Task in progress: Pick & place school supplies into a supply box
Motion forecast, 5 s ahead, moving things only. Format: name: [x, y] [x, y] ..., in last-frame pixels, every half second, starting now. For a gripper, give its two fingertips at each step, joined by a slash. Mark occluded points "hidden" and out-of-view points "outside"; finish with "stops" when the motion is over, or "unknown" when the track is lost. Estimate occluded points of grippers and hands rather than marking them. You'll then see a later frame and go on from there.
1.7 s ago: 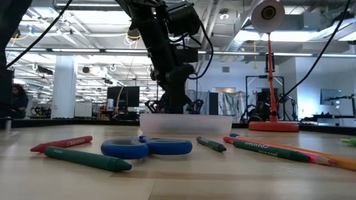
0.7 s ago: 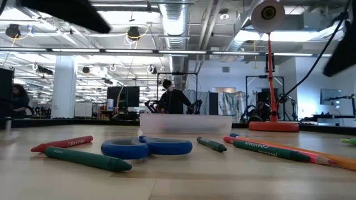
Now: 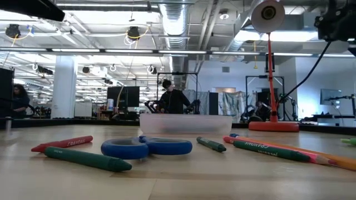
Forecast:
black pen: hidden hidden [353, 141] [353, 142] [352, 142] [350, 142] [350, 142] [350, 142] [350, 142] [298, 124] [213, 94]
robot's left gripper: [63, 16]/[48, 12] [60, 15]/[44, 9] [60, 15]/[44, 9] [60, 16]/[44, 9] [60, 16]/[44, 9] [61, 17]/[45, 11] [60, 22]/[45, 17] [58, 24]/[42, 18] [58, 23]/[42, 18] [61, 22]/[46, 18] [62, 23]/[48, 20]
robot's right gripper: outside outside outside outside outside outside outside outside outside [302, 125]/[302, 124] [203, 87]/[203, 87]

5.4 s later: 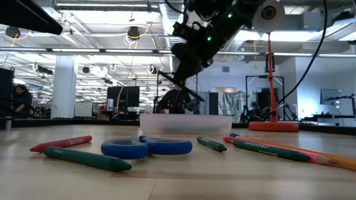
black pen: [181, 86] [176, 108] hidden hidden hidden hidden hidden hidden hidden hidden hidden
robot's left gripper: [60, 30]/[47, 27] [58, 31]/[45, 28] [59, 32]/[45, 29] [56, 39]/[43, 35] [60, 82]/[49, 81] [69, 108]/[59, 101] [81, 123]/[82, 120] [81, 130]/[82, 128] [75, 143]/[75, 142] [46, 144]/[31, 148] [42, 144]/[36, 146]
robot's right gripper: [174, 82]/[174, 82] [175, 106]/[176, 105] [177, 107]/[178, 106] [179, 87]/[181, 86] [243, 20]/[242, 22] outside outside outside outside outside outside

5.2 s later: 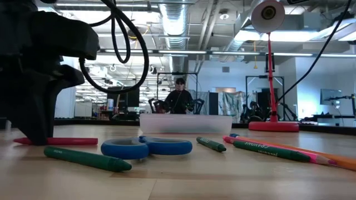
red crayon: [57, 141] [72, 135] [88, 128] [118, 113] [151, 103] [185, 93] [183, 110] hidden hidden hidden hidden
robot's left gripper: [43, 144]/[42, 144] [62, 139]/[62, 140] [70, 135]/[70, 135] [117, 100]/[116, 100] [158, 91]/[158, 91] [180, 94]/[180, 94] [177, 118]/[177, 118] [177, 113]/[180, 116] [165, 70]/[164, 72] [112, 21]/[104, 22] outside
robot's right gripper: outside/[288, 1] outside/[288, 1] outside/[288, 1] outside/[288, 1] outside/[288, 1] outside/[288, 2] [288, 12]/[286, 13] [287, 15]/[285, 15] [288, 45]/[286, 45] outside outside

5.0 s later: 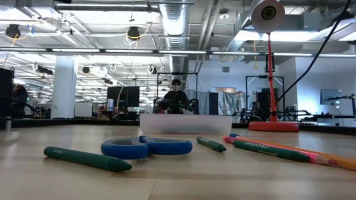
light green pen: hidden hidden hidden hidden [350, 148] [350, 148] [328, 136] [306, 123] [236, 98] [196, 96] [193, 97]
robot's left gripper: outside outside outside outside outside outside outside outside outside [63, 8]/[47, 4] [63, 9]/[47, 6]
robot's right gripper: outside outside outside outside outside outside outside [303, 127]/[303, 127] [220, 95]/[220, 94] [190, 97]/[190, 96] [191, 100]/[193, 98]

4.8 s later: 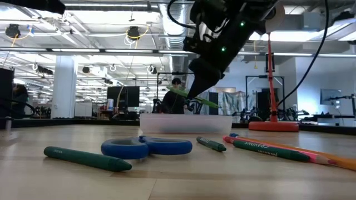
blue-handled scissors: [146, 146] [146, 146] [146, 146] [146, 146] [146, 146] [146, 146] [143, 146] [139, 145] stops
robot's left gripper: [63, 9]/[47, 6] [63, 9]/[47, 6] [65, 20]/[51, 13] [118, 24]/[94, 16] [140, 32]/[115, 31] [163, 108]/[141, 118] [164, 126]/[141, 136] [144, 126]/[121, 132] [147, 126]/[125, 132] [155, 148]/[124, 159] [152, 152]/[138, 157]
robot's right gripper: [190, 97]/[191, 97] [190, 98]/[194, 96] [207, 71]/[207, 68] outside/[269, 2] outside/[327, 4] outside outside/[344, 6] outside/[341, 8] outside/[341, 7] outside/[339, 9] outside/[339, 9]

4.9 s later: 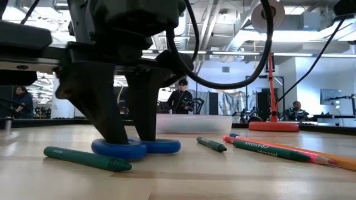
blue-handled scissors: [135, 146] [145, 140] [161, 119] [182, 89] [195, 78] [195, 87] [191, 97] [187, 103] [185, 106] [182, 123] [181, 127]
translucent plastic box: [186, 124] [186, 124] [186, 124] [186, 124] [186, 124] [186, 124] [184, 124] [180, 124] stops
robot's left gripper: [152, 151]/[133, 158] [164, 144]/[157, 150] [165, 130]/[159, 134] [196, 88]/[194, 90] [217, 71]/[220, 70] [212, 79]/[215, 77] [203, 97]/[207, 97] [200, 102]/[203, 102] [200, 102]/[204, 102] [198, 102]/[203, 102] [208, 91]/[213, 91]
robot's right gripper: outside/[339, 9] outside/[339, 9] outside/[339, 9] outside/[339, 9] outside/[339, 9] outside/[344, 8] outside/[345, 9] outside/[346, 11] outside/[346, 11] outside/[346, 11] outside/[349, 15]

